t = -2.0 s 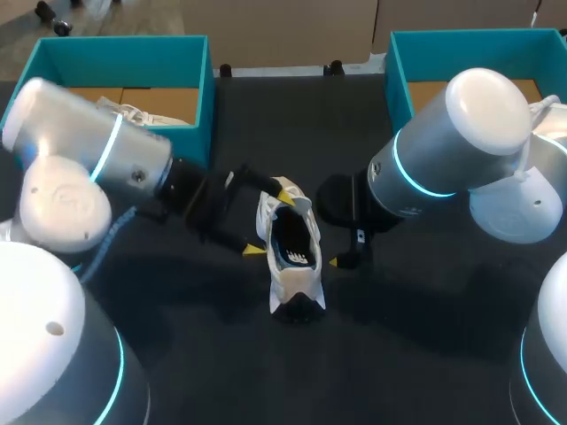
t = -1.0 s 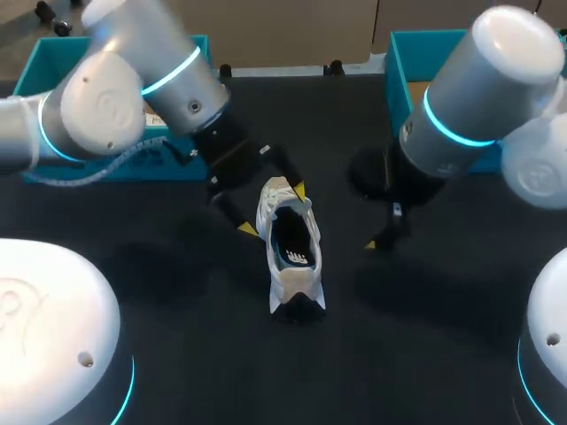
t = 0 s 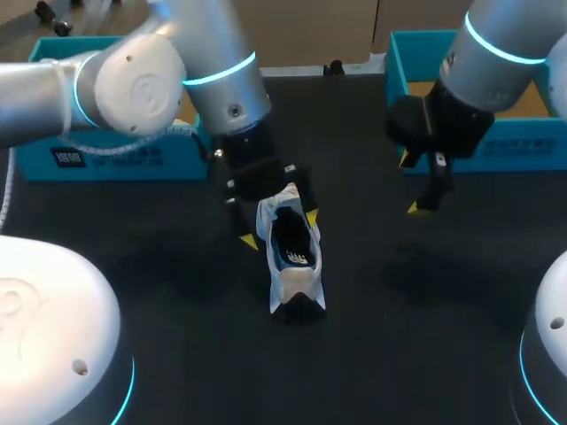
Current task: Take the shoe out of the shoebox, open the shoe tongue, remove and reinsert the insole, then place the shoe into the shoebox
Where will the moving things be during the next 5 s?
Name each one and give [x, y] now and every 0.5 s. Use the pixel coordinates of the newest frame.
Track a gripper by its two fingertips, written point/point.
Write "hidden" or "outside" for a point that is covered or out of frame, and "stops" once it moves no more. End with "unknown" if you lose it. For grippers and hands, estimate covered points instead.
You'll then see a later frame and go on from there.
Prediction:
robot's left gripper: [308, 227]/[260, 246] [301, 223]/[251, 235] [293, 223]/[254, 229] [271, 228]/[268, 228] [272, 233]/[271, 234] [272, 233]/[271, 233] [282, 232]/[281, 232] [291, 242]/[290, 242] [294, 245]/[294, 245] [290, 243]/[289, 243] [293, 250]/[292, 250]
robot's right gripper: [415, 212]/[407, 170] [425, 212]/[414, 171] [429, 210]/[420, 169] stops

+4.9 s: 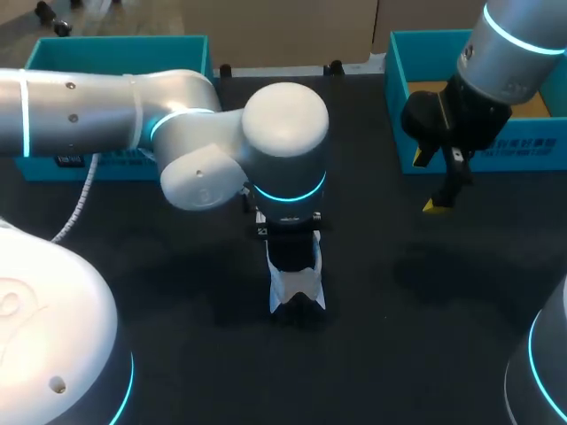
robot's left gripper: [290, 251]/[289, 251] [290, 257]/[289, 257] [294, 265]/[293, 265] [291, 277]/[290, 277] [295, 284]/[294, 284] [294, 268]/[293, 268] [296, 251]/[295, 251] [292, 234]/[291, 235] [301, 233]/[278, 237] [311, 232]/[265, 239] [311, 222]/[265, 230]

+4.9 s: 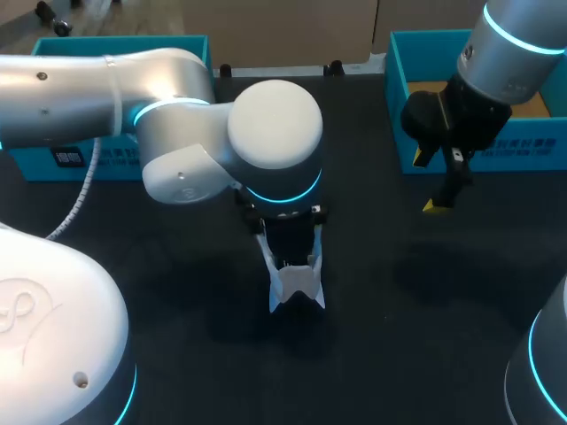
robot's left gripper: [311, 223]/[265, 231] [310, 213]/[262, 221] [299, 203]/[270, 207] [292, 218]/[277, 220] [297, 216]/[283, 219] [296, 223]/[281, 226] [292, 210]/[253, 226] [295, 209]/[250, 227] [293, 204]/[256, 232] [282, 195]/[264, 236] [273, 220]/[272, 264]

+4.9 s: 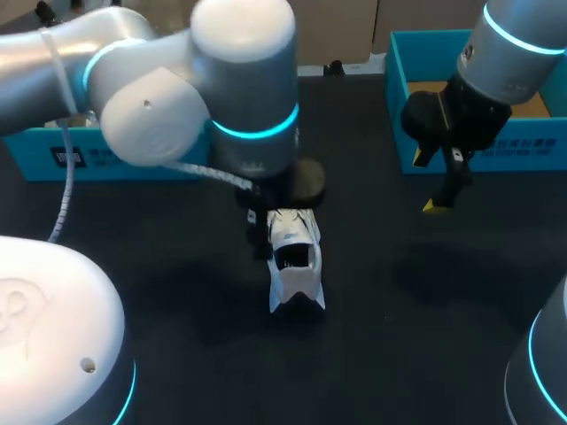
white sneaker: [291, 249] [291, 249] [291, 249] [291, 249] [291, 249] [291, 235] [290, 215] [282, 191] [271, 166] [264, 145] [257, 133]
robot's left gripper: [268, 211]/[265, 255] [287, 247]/[289, 292] [295, 270]/[297, 317] [297, 279]/[299, 322] [297, 293]/[298, 310] [295, 299]/[295, 306] [297, 288]/[297, 295] [292, 264]/[292, 271] [274, 232]/[274, 238] [268, 212]/[268, 217] [267, 212]/[267, 218]

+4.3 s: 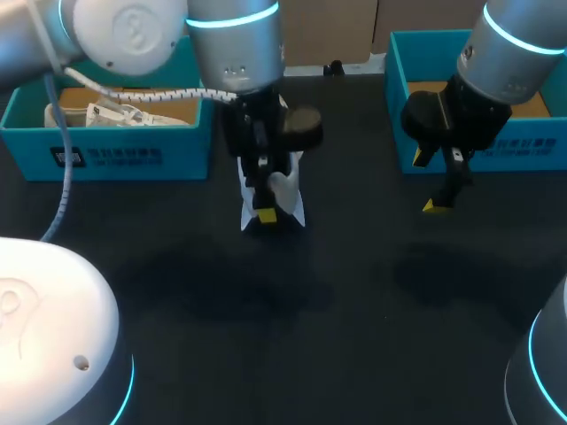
white sneaker: [268, 150] [260, 138] [252, 126] [245, 114] [209, 91] [167, 73] [131, 59] [95, 48] [61, 37] [38, 28] [37, 22]
robot's left gripper: [270, 215]/[270, 220] [268, 212]/[267, 218] [264, 200]/[263, 205] [238, 168]/[236, 173] [199, 138]/[197, 142] [152, 115]/[149, 119] [110, 103]/[107, 106] [86, 88]/[84, 91] [54, 76]/[53, 79] [26, 55]/[25, 58] [24, 46]/[22, 49]

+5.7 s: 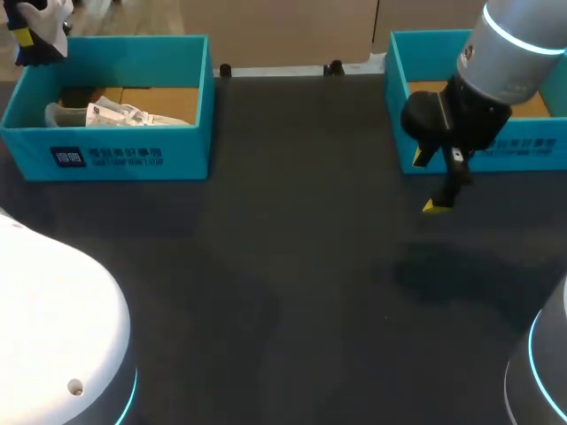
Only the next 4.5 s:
white sneaker: [40, 18] [38, 18] [52, 19] [67, 20] [79, 23] [87, 33] [92, 40] [99, 49] [106, 60] [112, 70]
robot's left gripper: [29, 41]/[27, 43] [27, 40]/[25, 42] [24, 39]/[19, 41] [13, 30]/[6, 31] [5, 28]/outside [8, 33]/outside [15, 35]/[8, 33] [24, 41]/[17, 39] [35, 51]/[28, 49] [41, 65]/[34, 63]

